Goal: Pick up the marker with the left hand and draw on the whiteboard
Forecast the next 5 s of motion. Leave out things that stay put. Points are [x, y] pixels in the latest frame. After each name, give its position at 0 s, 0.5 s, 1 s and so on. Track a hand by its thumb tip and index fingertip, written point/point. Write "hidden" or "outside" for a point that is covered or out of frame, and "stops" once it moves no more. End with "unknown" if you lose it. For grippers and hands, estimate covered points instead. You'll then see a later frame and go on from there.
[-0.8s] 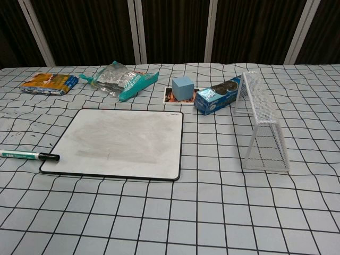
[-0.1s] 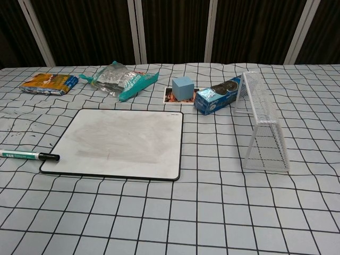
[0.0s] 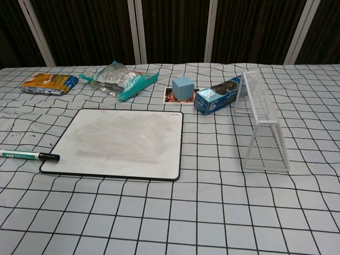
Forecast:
green and white marker with black cap: [27, 155] [27, 155] [27, 155] [27, 155] [26, 157] [32, 139] [68, 88] [106, 84] [133, 90] [140, 96] [146, 105]
left robot hand: outside outside [4, 156]/[10, 141] [17, 160]/[27, 149] [27, 163]/[33, 153] [38, 144]/[40, 134] [73, 93]/[69, 80] [111, 86]/[106, 75] [138, 92]/[132, 82] [144, 98]/[140, 89] [151, 107]/[147, 98]

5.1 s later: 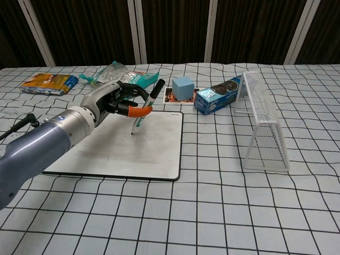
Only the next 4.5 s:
green and white marker with black cap: [147, 106] [147, 105] [143, 95] [145, 98] [147, 101] [144, 105] [116, 99] [99, 63] [74, 86] [40, 128]
left robot hand: [152, 108]/[148, 99] [151, 108]/[146, 98] [147, 98]/[143, 88] [149, 100]/[145, 91] [151, 103]/[147, 94] [149, 107]/[145, 98] [120, 101]/[117, 92] [103, 66]/[98, 55] [78, 91]/[76, 80] [42, 133]/[44, 124]

